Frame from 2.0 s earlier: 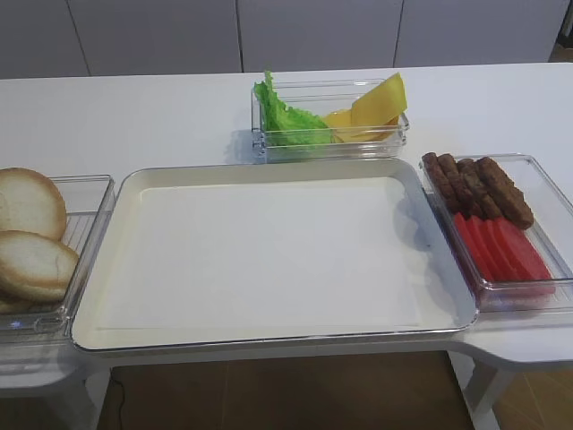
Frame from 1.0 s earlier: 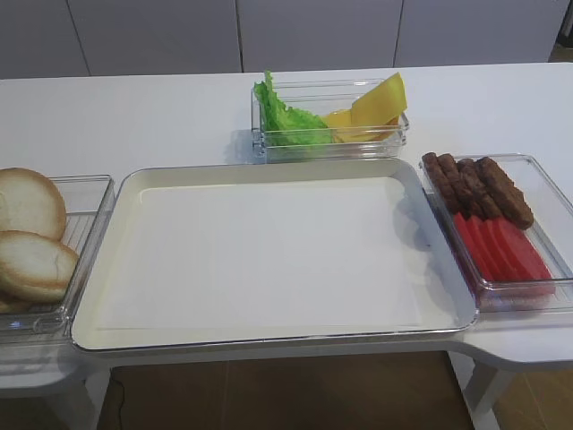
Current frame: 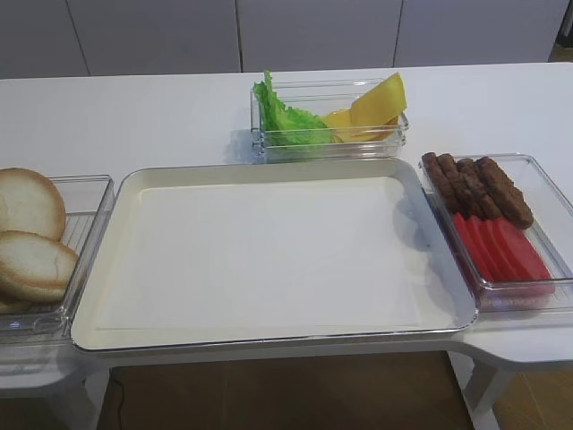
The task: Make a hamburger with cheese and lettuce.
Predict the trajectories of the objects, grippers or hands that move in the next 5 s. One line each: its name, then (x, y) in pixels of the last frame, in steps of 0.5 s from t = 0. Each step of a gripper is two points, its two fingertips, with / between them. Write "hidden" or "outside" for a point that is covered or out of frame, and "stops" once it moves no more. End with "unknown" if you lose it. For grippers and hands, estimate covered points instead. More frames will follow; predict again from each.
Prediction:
bottom bun half: (22, 207) (22, 207) (22, 207) (22, 207) (22, 207) (22, 207) (24, 207) (26, 207) (26, 207) (25, 203) (16, 170)

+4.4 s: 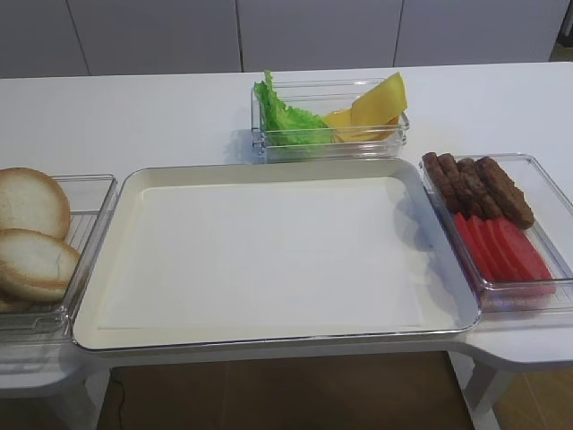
bottom bun half: (26, 207) (17, 174) (9, 142) (0, 109) (36, 83) (107, 65) (227, 81) (298, 138) (303, 203) (283, 215) (277, 237)
robot's left gripper: outside outside outside outside outside (59, 41)/(65, 39) (176, 43)/(182, 41) (262, 129)/(268, 126) (266, 191)/(272, 188) (248, 204)/(253, 201) (244, 224)/(249, 221)

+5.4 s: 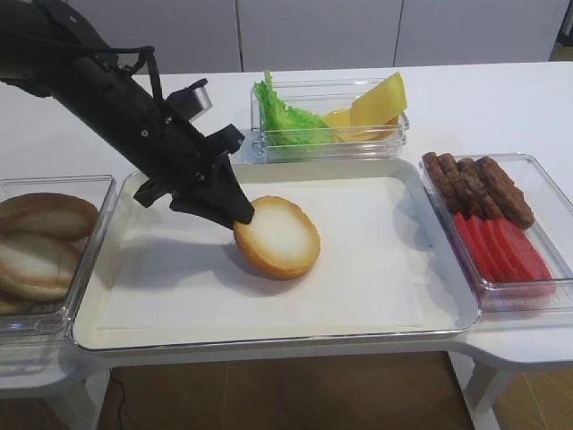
robot's left gripper: (243, 224)/(251, 220) (242, 221)/(267, 206) (240, 177)/(267, 162) (145, 137)/(177, 138) outside/(32, 71) outside outside outside stops

